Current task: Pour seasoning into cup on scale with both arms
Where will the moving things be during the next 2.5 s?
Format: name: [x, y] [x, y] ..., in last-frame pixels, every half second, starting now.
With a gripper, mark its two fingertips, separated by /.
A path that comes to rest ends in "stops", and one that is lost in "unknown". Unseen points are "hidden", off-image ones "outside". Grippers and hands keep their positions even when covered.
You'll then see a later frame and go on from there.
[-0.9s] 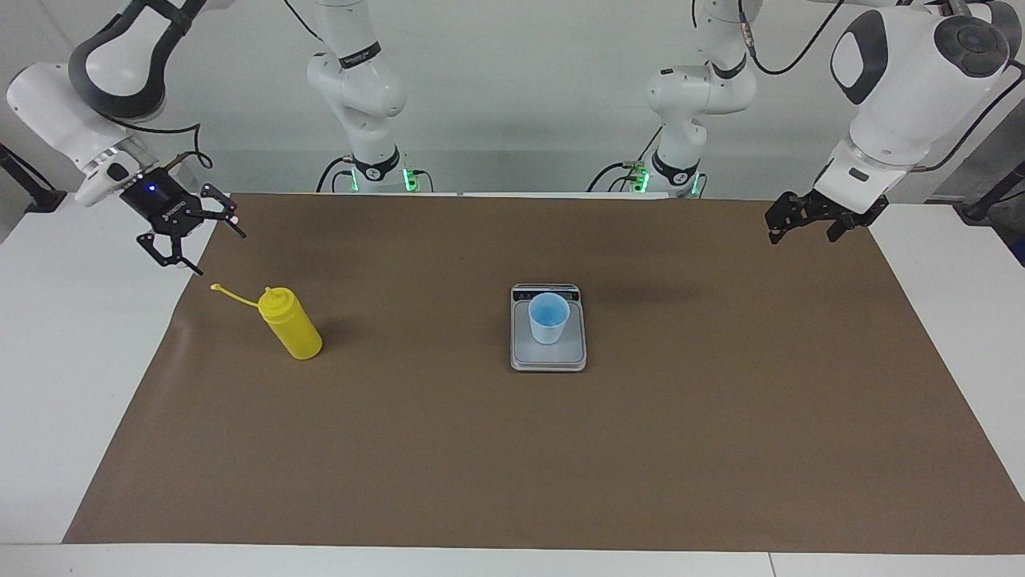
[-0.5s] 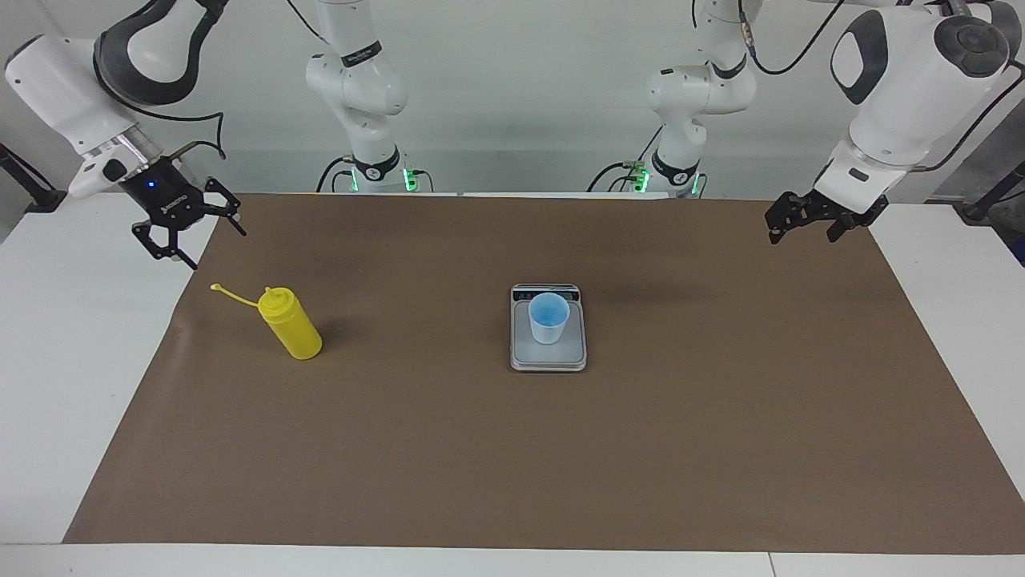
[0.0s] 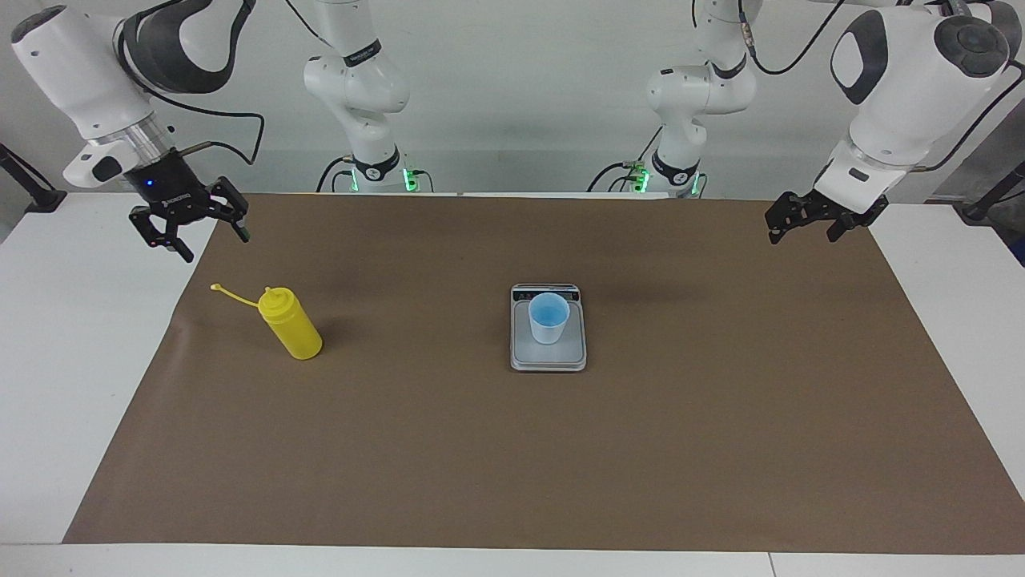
robot's right gripper: [192, 259]/[245, 240] [206, 248]/[262, 245] [219, 219]/[278, 223] [209, 207]/[268, 212] [219, 210]/[277, 216] [230, 208]/[286, 214]

